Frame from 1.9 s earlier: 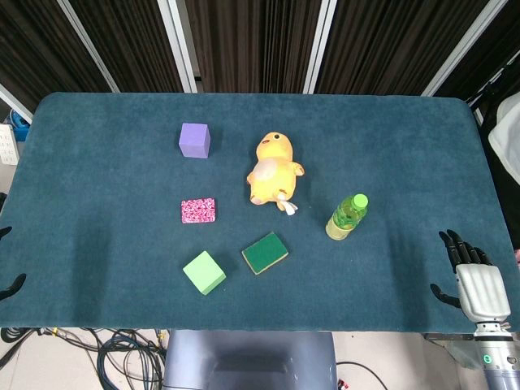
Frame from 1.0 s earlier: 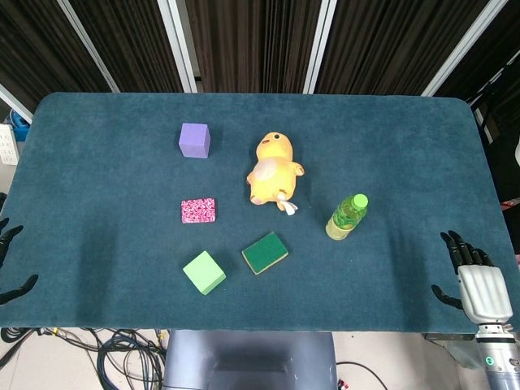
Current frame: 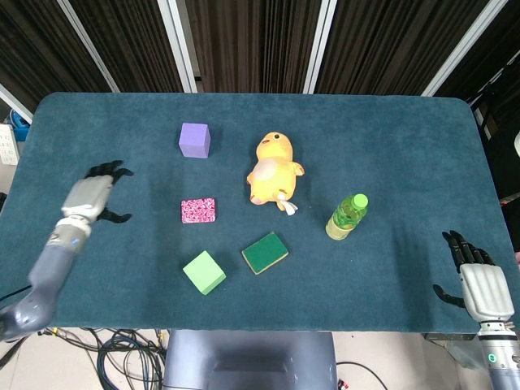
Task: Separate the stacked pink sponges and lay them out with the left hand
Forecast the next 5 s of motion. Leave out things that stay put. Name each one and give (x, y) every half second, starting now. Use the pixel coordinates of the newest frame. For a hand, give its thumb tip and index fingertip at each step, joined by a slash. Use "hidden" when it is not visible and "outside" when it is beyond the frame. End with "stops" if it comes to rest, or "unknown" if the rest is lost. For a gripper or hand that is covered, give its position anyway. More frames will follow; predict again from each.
pink patterned sponge: (198, 210) (198, 210) (198, 210) (198, 210) (198, 210) (198, 210) (197, 209) (197, 208) (200, 207) (213, 209) (231, 217)
left robot hand: (131, 215)/(132, 174) (184, 226)/(190, 191) (192, 226)/(195, 194) (196, 225)/(199, 198) (198, 224)/(201, 200) (197, 223)/(200, 199) (197, 222)/(200, 197) (197, 221)/(200, 197) (200, 221)/(203, 196) (213, 222)/(215, 197) (229, 231)/(232, 205)

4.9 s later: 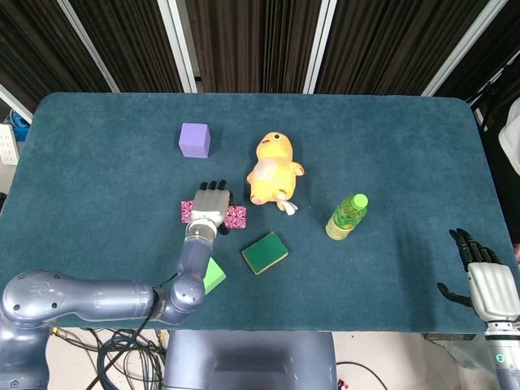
pink patterned sponge: (229, 217) (237, 219) stops
left robot hand: (227, 231)/(231, 205) (236, 232)/(239, 207) (237, 234)/(241, 209) (236, 237)/(241, 208) (232, 233)/(238, 200) (201, 223)/(202, 191) (194, 225)/(196, 196) stops

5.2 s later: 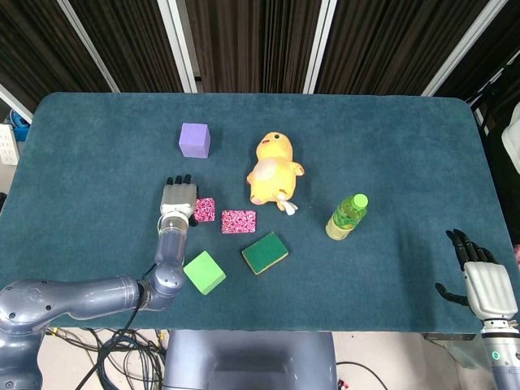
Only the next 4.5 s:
pink patterned sponge: (197, 210) (197, 210) (197, 209) (199, 204) (206, 186) (220, 181) (228, 186) stops
left robot hand: (196, 223)/(197, 199) (195, 223)/(197, 198) (195, 223)/(197, 198) (197, 218)/(199, 193) (204, 200)/(205, 174) (218, 195)/(220, 169) (226, 199)/(229, 174) (226, 201)/(229, 173) (226, 198)/(231, 163) (228, 193)/(236, 152)
right robot hand: (436, 284)/(447, 231) (436, 284)/(446, 231) (436, 284)/(447, 232) (436, 284)/(447, 232) (440, 284)/(451, 231) (443, 282)/(456, 229) (444, 282)/(459, 229) (444, 282)/(458, 229) (442, 282)/(455, 230) (440, 283)/(453, 231)

